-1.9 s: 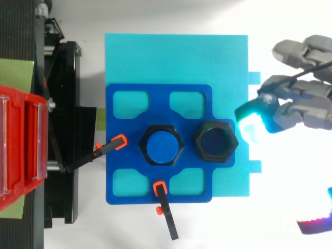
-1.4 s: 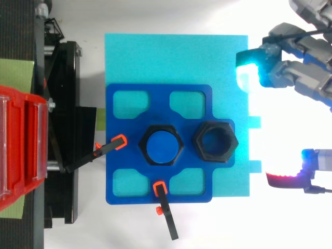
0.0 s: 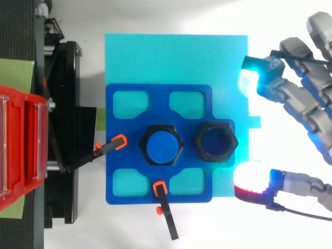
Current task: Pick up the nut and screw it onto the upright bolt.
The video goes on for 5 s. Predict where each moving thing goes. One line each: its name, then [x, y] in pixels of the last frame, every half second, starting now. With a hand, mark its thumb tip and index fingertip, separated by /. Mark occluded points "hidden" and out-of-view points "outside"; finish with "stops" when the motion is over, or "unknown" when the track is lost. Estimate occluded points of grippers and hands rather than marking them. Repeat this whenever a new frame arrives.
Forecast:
large black hex nut: [216, 142] [216, 142] [216, 142] [216, 142] [216, 142] [216, 142] [216, 142] [216, 142] [215, 143] [217, 145] [226, 135]
five-fingered robot hand: [243, 172]/[246, 88] [230, 183]/[236, 104] [223, 181]/[229, 106] [218, 182]/[223, 108] [216, 185]/[220, 112] [215, 185]/[218, 114] [215, 184]/[217, 115] [215, 183]/[216, 116] [216, 179]/[215, 116] [216, 176]/[217, 120] [225, 169]/[227, 107]

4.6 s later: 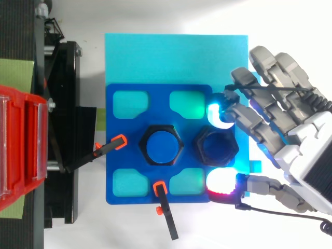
large black hex nut: [217, 146] [228, 133] [240, 120] [220, 111] [188, 121] [166, 143] [156, 155] [153, 161] [152, 163] [160, 155] [163, 147]
five-fingered robot hand: [216, 176]/[217, 121] [227, 167]/[230, 104] [239, 159]/[242, 86] [219, 153]/[222, 76] [189, 162]/[189, 87] [169, 181]/[165, 113] [160, 191]/[154, 126] [156, 195]/[150, 129] [156, 197]/[148, 131] [165, 189]/[158, 123] [171, 181]/[165, 116]

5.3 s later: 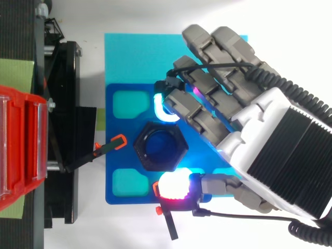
five-fingered robot hand: [169, 179]/[164, 115] [167, 181]/[158, 117] [168, 179]/[152, 112] [167, 182]/[144, 109] [160, 192]/[137, 114] [155, 195]/[135, 115] [151, 195]/[136, 121] [153, 194]/[140, 123] [156, 193]/[143, 123] [158, 189]/[151, 122] [165, 184]/[165, 122]

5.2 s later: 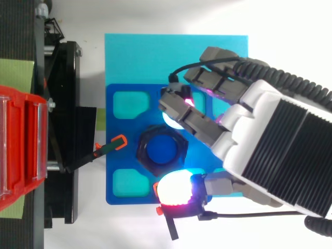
five-fingered robot hand: [170, 182]/[172, 122] [174, 182]/[164, 99] [169, 190]/[146, 90] [136, 225]/[104, 131] [141, 231]/[109, 143] [149, 220]/[121, 137] [155, 200]/[139, 126] [165, 178]/[162, 117] [175, 166]/[169, 99] [170, 174]/[131, 81] [153, 229]/[102, 148]

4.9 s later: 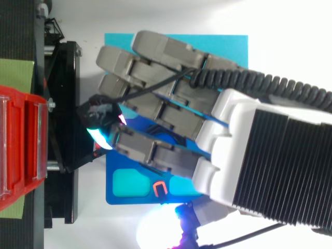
five-fingered robot hand: [152, 224]/[102, 142] [157, 242]/[107, 164] [162, 235]/[118, 161] [165, 226]/[122, 155] [169, 208]/[129, 142] [174, 184]/[137, 124] [176, 173]/[150, 117] [177, 169]/[160, 117] [174, 177]/[147, 119] [170, 193]/[119, 121] [160, 220]/[93, 152]

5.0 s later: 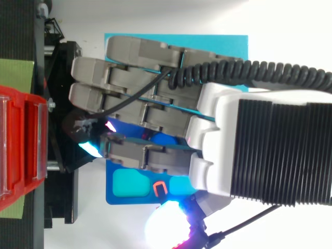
five-fingered robot hand: [160, 220]/[93, 152] [167, 217]/[108, 155] [175, 195]/[130, 136] [183, 174]/[153, 117] [187, 160]/[156, 100] [188, 158]/[129, 91] [185, 187]/[122, 123] [187, 200]/[124, 137] [187, 193]/[135, 127] [190, 178]/[147, 116] [194, 162]/[158, 106]

